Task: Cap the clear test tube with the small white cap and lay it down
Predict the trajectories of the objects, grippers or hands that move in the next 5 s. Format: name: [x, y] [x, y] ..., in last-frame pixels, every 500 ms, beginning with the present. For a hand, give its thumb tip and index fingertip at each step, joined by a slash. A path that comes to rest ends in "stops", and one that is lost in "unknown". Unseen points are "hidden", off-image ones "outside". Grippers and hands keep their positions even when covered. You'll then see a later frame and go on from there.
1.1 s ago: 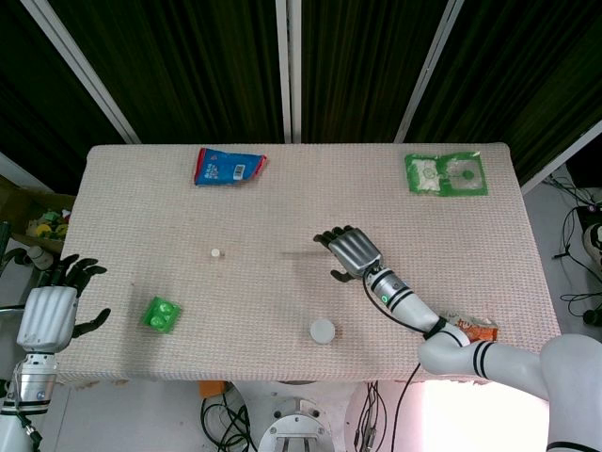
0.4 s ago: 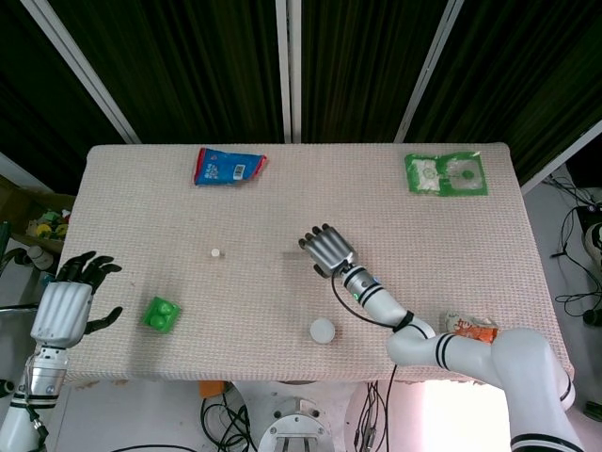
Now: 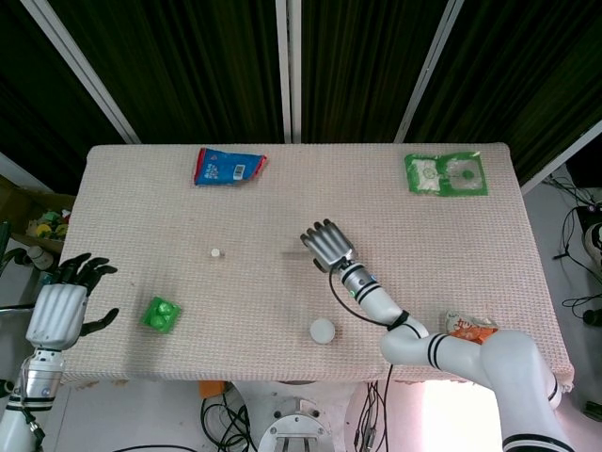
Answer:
clear test tube: [318, 253] [318, 253] [317, 252] [332, 236] [384, 211] [382, 217] [381, 217] [382, 218] [381, 219] [352, 240] [324, 250]
small white cap: [215, 253] [215, 253] [215, 253] [215, 253] [215, 253] [215, 253] [215, 253] [215, 253] [215, 252] [222, 240] [245, 242]
left robot hand: [117, 310]/[117, 270] [115, 311]/[114, 271] [116, 311]/[115, 271] [134, 299]/[138, 260] [193, 267]/[200, 239] [211, 263]/[216, 246] [215, 261]/[219, 247] [216, 259]/[219, 246] [215, 257]/[218, 246] [221, 246]/[223, 234] [242, 248]/[244, 235]
right robot hand: [314, 260]/[302, 238] [313, 259]/[302, 238] [310, 258]/[300, 238] [325, 246]/[323, 234] [375, 217]/[375, 202] [374, 221]/[374, 208] [374, 223]/[374, 210] [374, 224]/[374, 212] [374, 226]/[374, 213] [347, 246]/[346, 233] [318, 255]/[316, 243]

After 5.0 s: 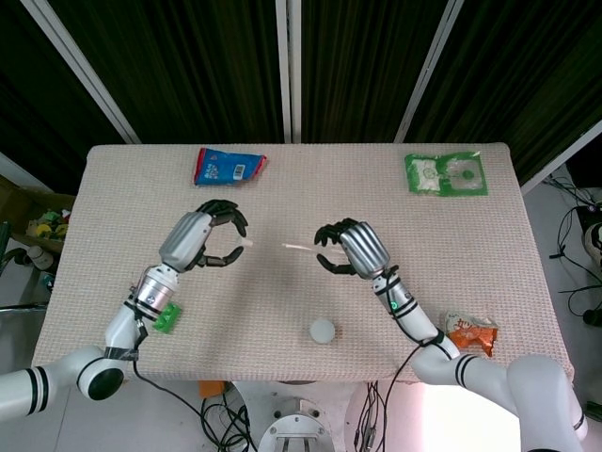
clear test tube: [324, 250] [311, 248] [303, 247] [301, 246] [298, 246] [294, 246] [294, 246] [300, 241] [299, 244] [302, 248] [305, 247]
small white cap: [245, 242] [253, 241] [256, 236] [257, 237] [256, 236] [254, 237] [252, 237] [259, 237] [259, 244] [263, 250] [266, 250]
left robot hand: [242, 248]/[244, 235] [248, 246]/[250, 234] [251, 242]/[253, 230] [253, 243]/[254, 230] [252, 242]/[253, 230] [253, 243]/[254, 231] [252, 239]/[257, 227] [230, 232]/[236, 211] [205, 234]/[209, 212] [198, 237]/[201, 215] [173, 237]/[177, 214]
right robot hand: [318, 255]/[316, 243] [306, 254]/[304, 242] [297, 250]/[295, 239] [295, 249]/[293, 238] [292, 249]/[290, 237] [289, 249]/[287, 236] [290, 248]/[288, 236] [298, 245]/[295, 234] [295, 249]/[292, 238] [297, 253]/[294, 242] [319, 252]/[310, 227]

